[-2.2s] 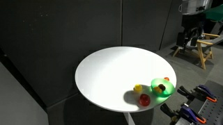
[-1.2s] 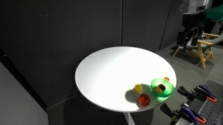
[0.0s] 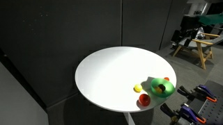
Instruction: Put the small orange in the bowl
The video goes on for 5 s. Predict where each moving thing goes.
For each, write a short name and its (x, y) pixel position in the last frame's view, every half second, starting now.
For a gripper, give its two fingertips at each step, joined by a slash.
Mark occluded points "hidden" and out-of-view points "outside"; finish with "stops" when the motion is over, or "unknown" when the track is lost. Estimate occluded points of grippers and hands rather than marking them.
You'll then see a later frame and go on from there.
gripper: (186, 47)/(175, 50) (187, 53)/(175, 54) (183, 57)/(171, 58) (180, 61)/(168, 61) (179, 61)/(168, 62) (179, 62)/(168, 63) (177, 64)/(166, 65) (177, 66)/(166, 67) (176, 69)/(165, 70) (175, 73)/(164, 74) (175, 75)/(164, 76)

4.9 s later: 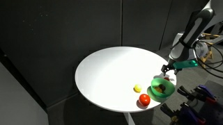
small red-orange fruit: (166, 80) (166, 80) (167, 80) (167, 80) (167, 80) (169, 78) (170, 77) (170, 74) (170, 69) (169, 68) (167, 70)
gripper: (175, 75)/(164, 76) (175, 76)/(165, 77) (176, 77)/(165, 78) (175, 78)/(165, 79) (175, 78)/(164, 79) (172, 79)/(166, 80) (173, 78)/(167, 79) (174, 74)/(168, 74) (173, 69)/(167, 70) (173, 68)/(167, 69) (170, 69)/(165, 71)

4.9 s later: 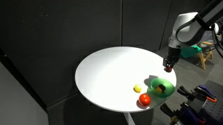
small red-orange fruit: (168, 69) (166, 71) (164, 74) (164, 77) (164, 80) (165, 86) (165, 93) stops
gripper: (171, 69)/(166, 71) (168, 70)/(163, 72) (167, 72)/(162, 75) (166, 75)/(161, 77) (166, 78)/(162, 81) (169, 78)/(162, 82) (170, 77)/(162, 82) (173, 75)/(165, 80) (176, 72)/(168, 77) (178, 69)/(170, 74) (178, 63)/(170, 68)

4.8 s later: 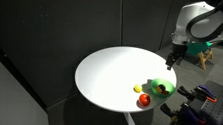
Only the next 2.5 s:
gripper: (178, 65)/(169, 70) (180, 61)/(172, 65) (186, 59)/(178, 63) (188, 54)/(181, 59) (192, 50)/(184, 55) (196, 48)/(187, 52)

